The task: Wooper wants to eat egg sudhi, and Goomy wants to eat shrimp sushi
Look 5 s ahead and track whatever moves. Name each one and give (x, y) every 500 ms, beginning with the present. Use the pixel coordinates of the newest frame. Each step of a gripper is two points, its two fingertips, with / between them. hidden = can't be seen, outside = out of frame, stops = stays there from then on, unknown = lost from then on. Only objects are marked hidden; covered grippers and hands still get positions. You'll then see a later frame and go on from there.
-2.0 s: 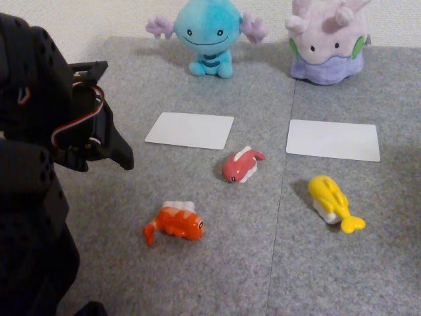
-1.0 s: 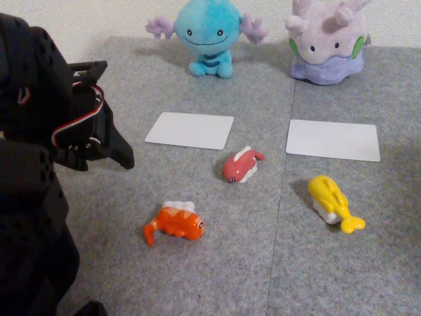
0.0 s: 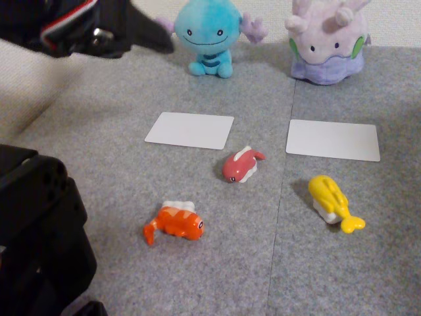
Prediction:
yellow fish sushi toy: (332, 203) (332, 203) (332, 203) (332, 203) (331, 203) (326, 207) (324, 211) (326, 215) (279, 171) (249, 72) (249, 71)
pink fish sushi toy: (241, 165) (241, 165) (241, 165) (241, 165) (241, 165) (241, 165) (241, 165) (241, 165) (241, 165) (177, 142) (177, 142)
gripper: (127, 60)/(154, 59) (219, 79)/(248, 72) (266, 146)/(293, 135) (300, 194)/(326, 187) (297, 204)/(322, 198) (298, 202)/(306, 200) (308, 210)/(317, 208) (306, 209)/(312, 208) (272, 163)/(274, 163) (237, 125)/(237, 125) (245, 115)/(269, 113)

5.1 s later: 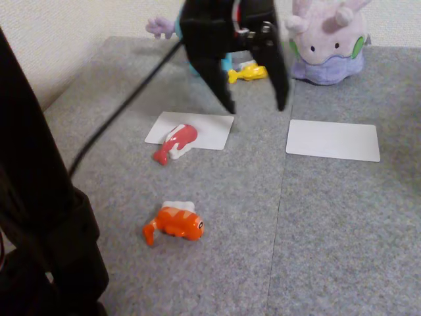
gripper: (233, 116)/(257, 114) (168, 104)/(190, 103) (94, 70)/(117, 69) (61, 108)/(84, 108) (72, 148)/(94, 147) (76, 131)/(99, 131) (99, 113)/(123, 113) (71, 152)/(95, 150) (75, 155)/(98, 155) stops

